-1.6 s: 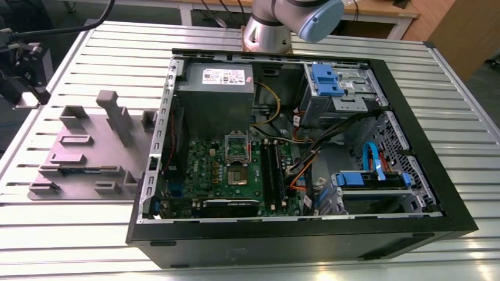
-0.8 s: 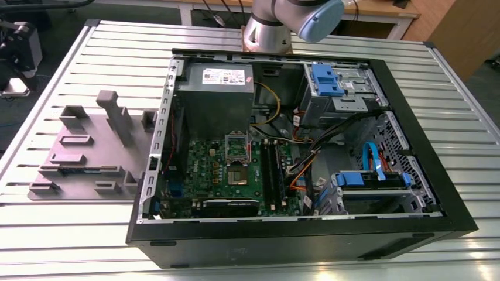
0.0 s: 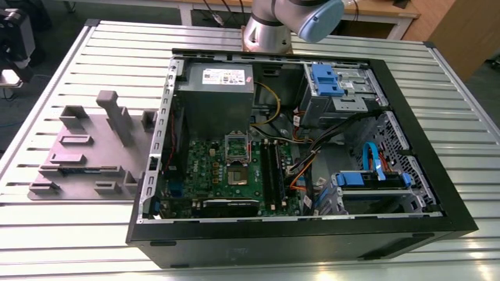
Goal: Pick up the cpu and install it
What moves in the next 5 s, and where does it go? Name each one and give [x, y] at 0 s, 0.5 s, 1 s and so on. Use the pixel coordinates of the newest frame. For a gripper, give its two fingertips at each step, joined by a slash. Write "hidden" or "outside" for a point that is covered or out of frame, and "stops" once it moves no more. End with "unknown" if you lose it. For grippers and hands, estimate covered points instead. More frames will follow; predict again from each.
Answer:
silver square CPU: [9, 78] [9, 78] [10, 77] [15, 78] [26, 79] [37, 80] [49, 81] [64, 81] [76, 82] [85, 82] [92, 83]
gripper: [31, 88]/[3, 89] [30, 87]/[3, 88] [31, 87]/[3, 88] [36, 88]/[9, 88] [45, 88]/[17, 88] [55, 88]/[28, 89] [68, 89]/[41, 89] [83, 89]/[56, 90] [96, 90]/[70, 90] [104, 90]/[78, 90] [110, 90]/[84, 90]

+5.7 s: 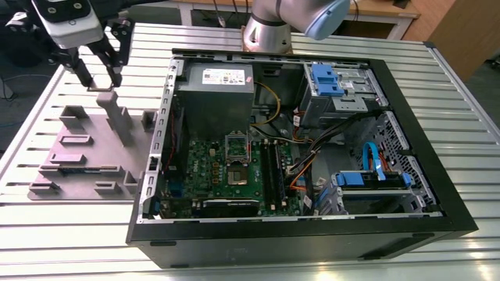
silver square CPU: [101, 83] [108, 83] [116, 84] [125, 84] [133, 85] [141, 85] [151, 85] [160, 86] [171, 86] [181, 86] [190, 87]
gripper: [119, 90]/[93, 90] [125, 90]/[99, 90] [133, 90]/[107, 91] [142, 90]/[116, 91] [149, 90]/[123, 91] [156, 91]/[130, 91] [165, 91]/[140, 91] [176, 91]/[151, 91] [186, 91]/[162, 92] [196, 91]/[171, 92] [204, 91]/[179, 92]

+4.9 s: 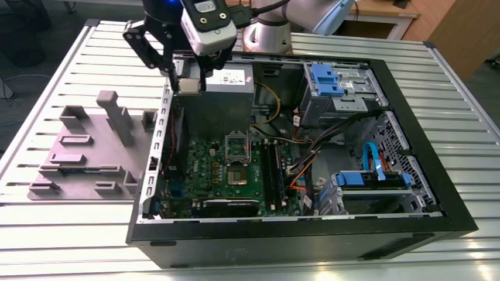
silver square CPU: [189, 87] [195, 87] [202, 87] [205, 87] [210, 87] [218, 87] [225, 88] [233, 88] [241, 88] [249, 89] [258, 89]
gripper: [203, 91]/[178, 92] [210, 92]/[185, 92] [216, 92]/[191, 92] [219, 92]/[195, 92] [224, 92]/[199, 92] [230, 92]/[206, 92] [237, 92]/[213, 92] [245, 92]/[221, 92] [254, 92]/[230, 92] [263, 92]/[239, 92] [271, 92]/[248, 93]

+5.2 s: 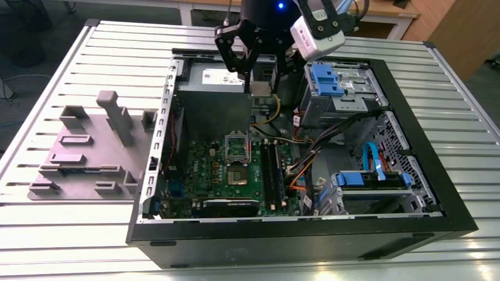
silver square CPU: [261, 89] [261, 89] [263, 89] [266, 89] [270, 90] [274, 90] [278, 90] [280, 90] [272, 91] [265, 97] [258, 106]
gripper: [273, 92]/[250, 93] [273, 92]/[250, 93] [274, 92]/[251, 93] [278, 92]/[254, 93] [282, 92]/[259, 93] [285, 92]/[262, 93] [291, 92]/[268, 93] [292, 92]/[269, 93] [289, 93]/[266, 94] [278, 97]/[255, 97] [272, 107]/[249, 107]

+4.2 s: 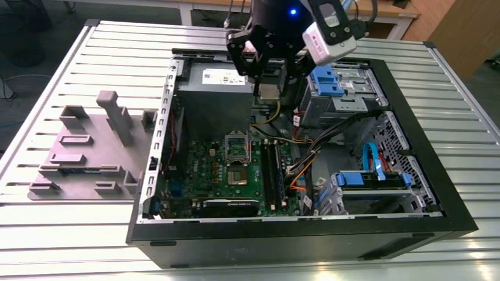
silver square CPU: [270, 92] [262, 101] [257, 108] [254, 113] [251, 118] [250, 119] [249, 120] [247, 122] [242, 126] [238, 130] [238, 133]
gripper: [284, 94]/[261, 95] [275, 100]/[252, 101] [271, 111]/[247, 112] [265, 121]/[242, 122] [264, 123]/[241, 123] [264, 123]/[240, 123] [264, 123]/[241, 124] [262, 125]/[238, 126] [256, 129]/[233, 129] [253, 132]/[231, 133] [252, 135]/[230, 136]

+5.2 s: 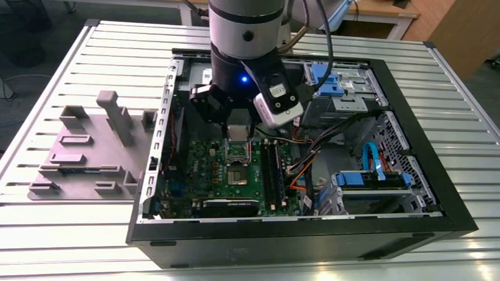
silver square CPU: [237, 133] [237, 135] [237, 137] [237, 138] [237, 141] [238, 144] [238, 146] [238, 148] [238, 150] [238, 153] [238, 155]
gripper: [252, 137]/[230, 137] [252, 138]/[230, 139] [252, 139]/[230, 140] [251, 140]/[230, 140] [251, 144]/[230, 144] [252, 149]/[231, 150] [252, 150]/[231, 151] [253, 152]/[232, 153] [253, 153]/[232, 154] [252, 155]/[232, 156] [252, 158]/[232, 159]

